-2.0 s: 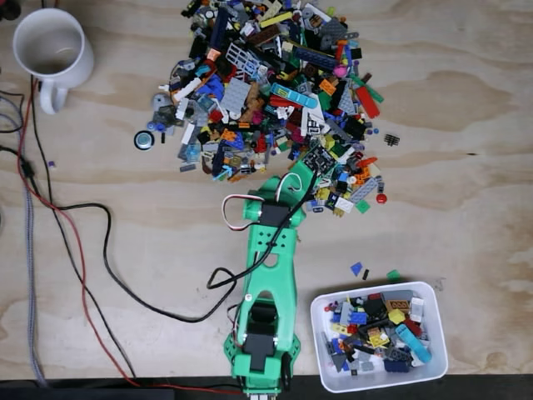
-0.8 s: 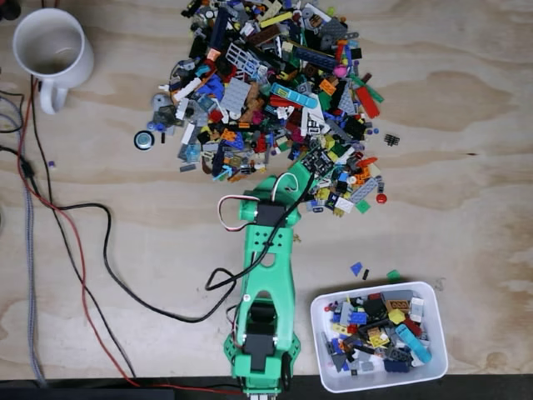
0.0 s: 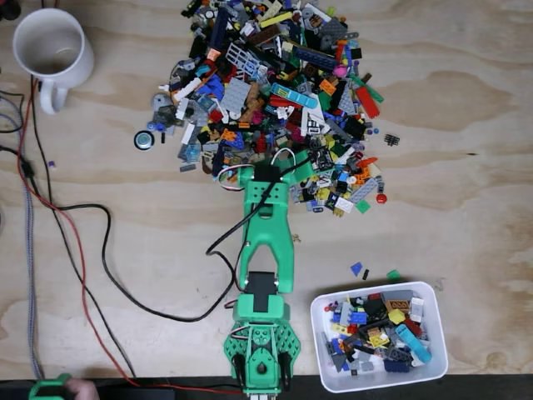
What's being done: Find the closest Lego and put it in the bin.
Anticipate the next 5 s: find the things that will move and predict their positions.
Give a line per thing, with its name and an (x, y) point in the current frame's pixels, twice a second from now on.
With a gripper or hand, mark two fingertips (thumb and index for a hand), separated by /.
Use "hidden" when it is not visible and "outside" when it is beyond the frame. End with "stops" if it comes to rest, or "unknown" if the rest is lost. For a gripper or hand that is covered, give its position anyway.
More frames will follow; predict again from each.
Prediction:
operator's hand: (67, 384)/(77, 398) (80, 378)/(87, 397) (85, 377)/(92, 397) (83, 379)/(91, 397) (67, 380)/(78, 397) (54, 380)/(67, 397) (56, 380)/(69, 397) (58, 381)/(70, 397) outside (70, 394)/(82, 398) (71, 376)/(84, 395)
gripper: (277, 190)/(266, 191) (284, 186)/(275, 186) (285, 179)/(278, 180) (290, 180)/(288, 180) (286, 186)/(277, 187) (270, 185)/(263, 188) (273, 183)/(266, 186) (273, 180)/(270, 182) (280, 180)/(278, 181) (314, 193)/(308, 194) (284, 175)/(277, 177)

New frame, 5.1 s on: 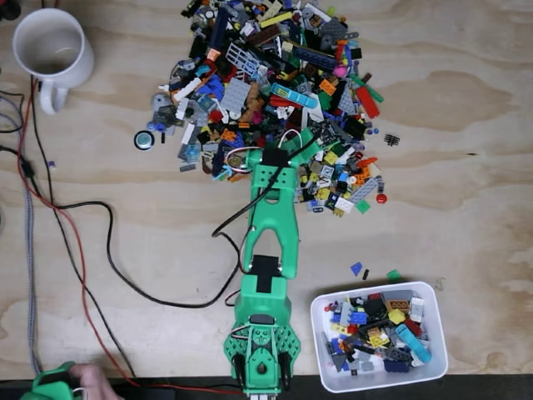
operator's hand: (71, 371)/(85, 394) (77, 371)/(90, 393) (87, 389)/(97, 398) (91, 386)/(99, 398) (102, 394)/(110, 398) (95, 395)/(104, 398) outside outside outside outside outside
gripper: (284, 174)/(277, 176) (285, 170)/(278, 172) (289, 191)/(278, 191) (292, 191)/(279, 192) (300, 197)/(285, 196) (299, 195)/(288, 195) (300, 188)/(289, 188) (315, 202)/(303, 201) (342, 226)/(330, 224) (367, 309)/(355, 302) (381, 326)/(361, 316)

